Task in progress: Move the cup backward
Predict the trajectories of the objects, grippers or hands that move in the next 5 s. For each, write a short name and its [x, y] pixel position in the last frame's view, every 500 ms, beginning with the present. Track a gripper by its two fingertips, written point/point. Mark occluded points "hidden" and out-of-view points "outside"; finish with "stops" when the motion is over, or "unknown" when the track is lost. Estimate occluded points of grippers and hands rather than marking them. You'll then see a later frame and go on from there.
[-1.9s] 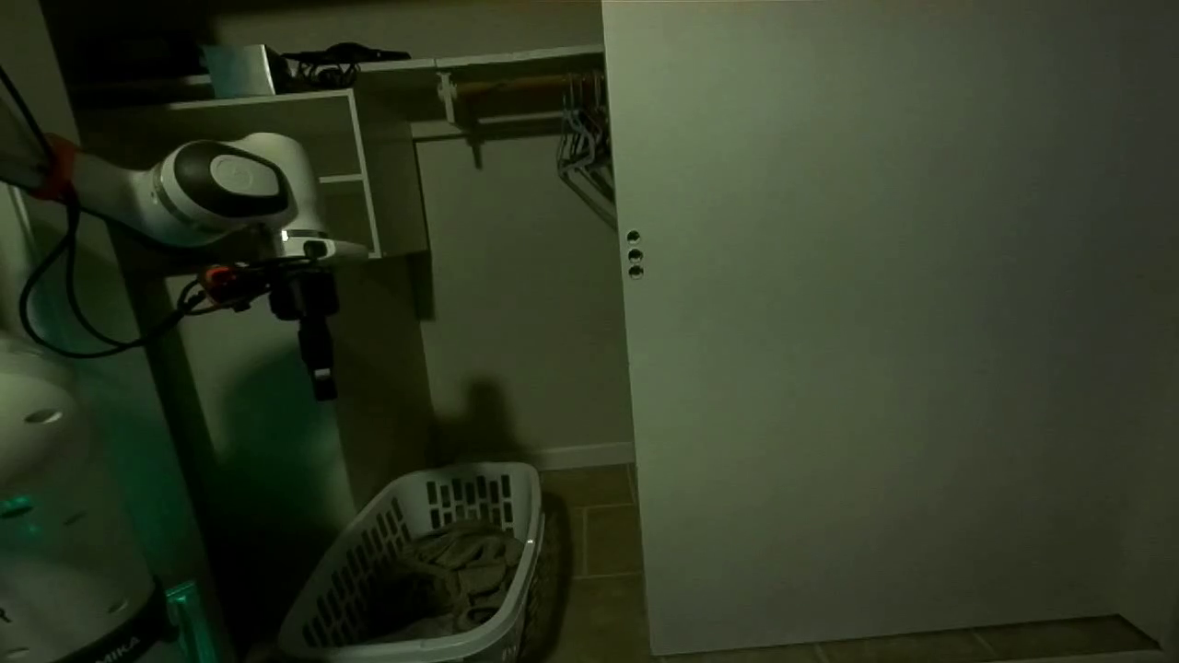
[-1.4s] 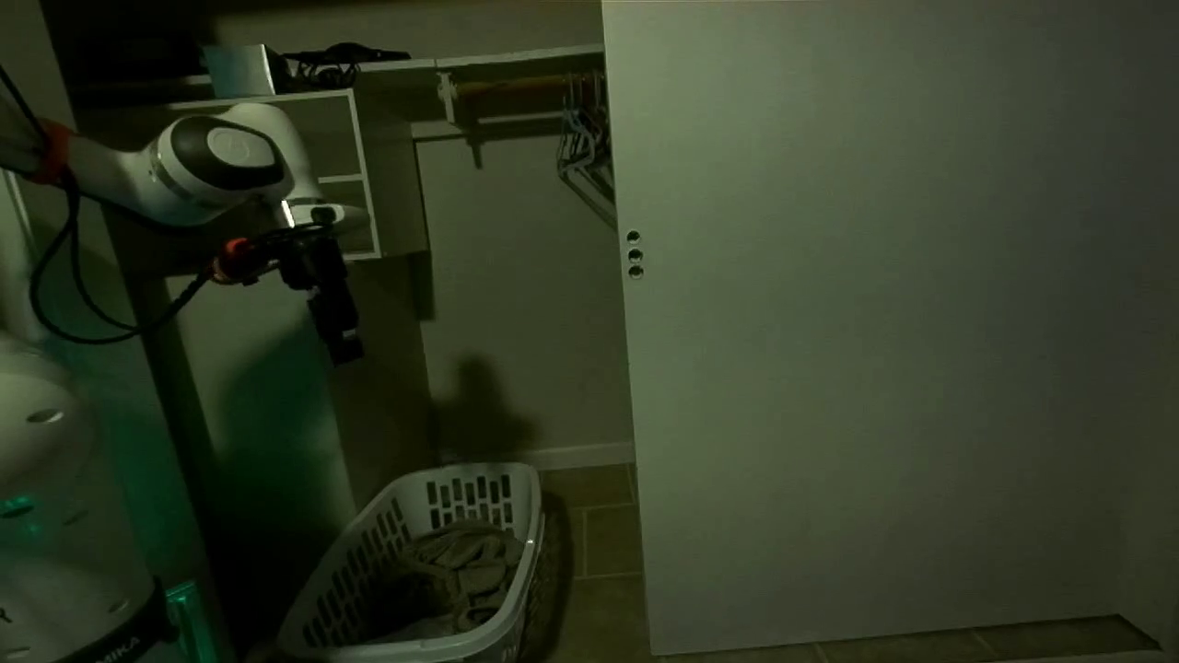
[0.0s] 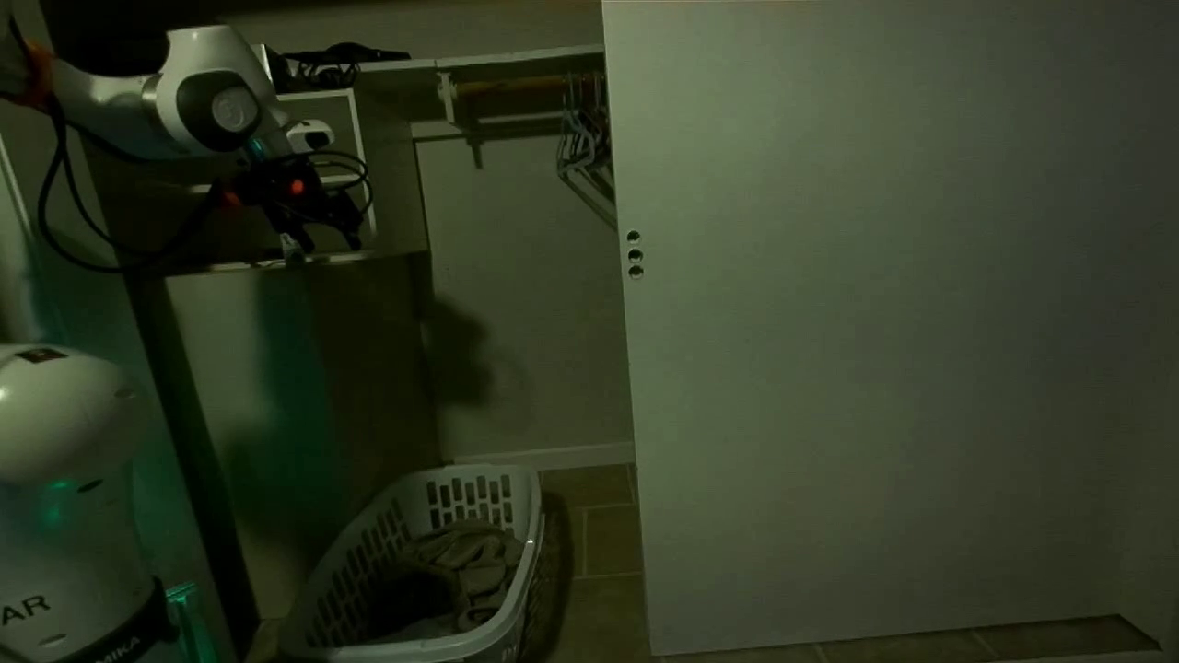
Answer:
small patterned cup: [291, 243] [291, 243] [291, 243] [291, 243] [291, 243] [291, 243] [291, 243] [291, 243] [300, 231] [311, 218] [321, 204]
gripper: [358, 248]/[315, 250] [325, 230]/[278, 229] [303, 225]/[253, 221] [305, 236]/[256, 233] [314, 236]/[267, 235] [325, 236]/[280, 236] [324, 240]/[279, 239] [315, 243]/[284, 242] [311, 244]/[290, 243] [319, 208]/[298, 210] [332, 201]/[313, 203]

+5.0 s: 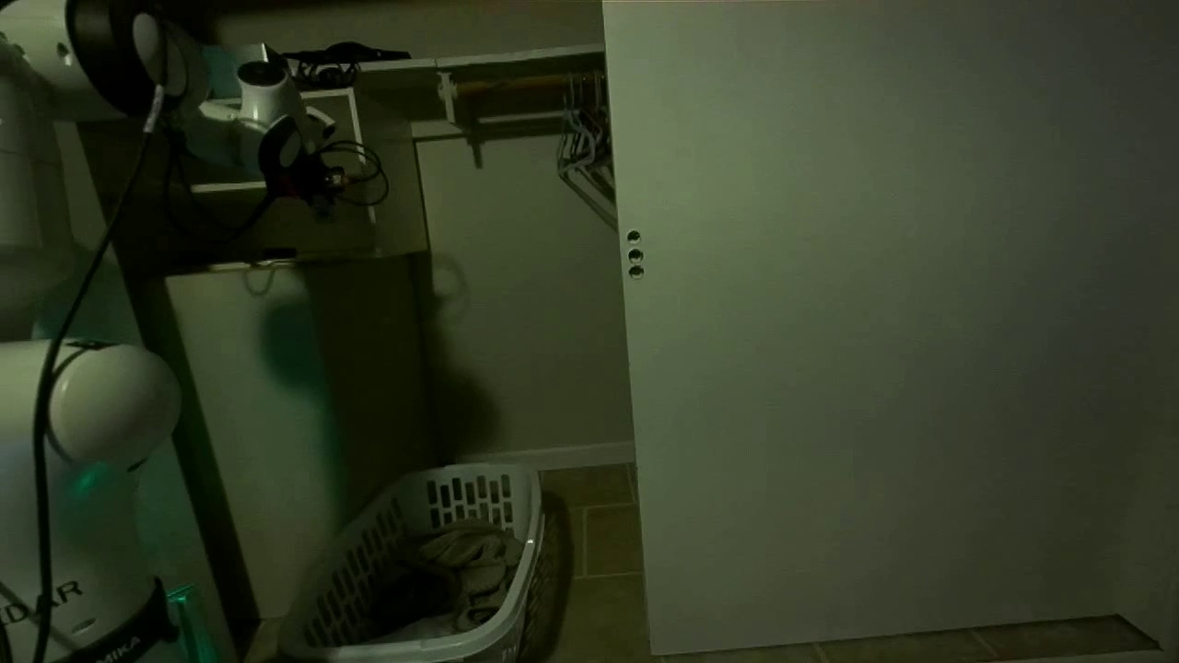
small patterned cup: [321, 204] [333, 222] [342, 229] [349, 232] stops
gripper: [332, 201]/[313, 203] [343, 218]/[325, 220] [350, 225]/[332, 227] [358, 226]/[340, 229] [358, 231]/[340, 233] [359, 230]/[330, 234] [358, 223]/[320, 228] [359, 218]/[320, 223] [325, 212]/[282, 217] [323, 214]/[279, 221] [313, 211]/[267, 219]

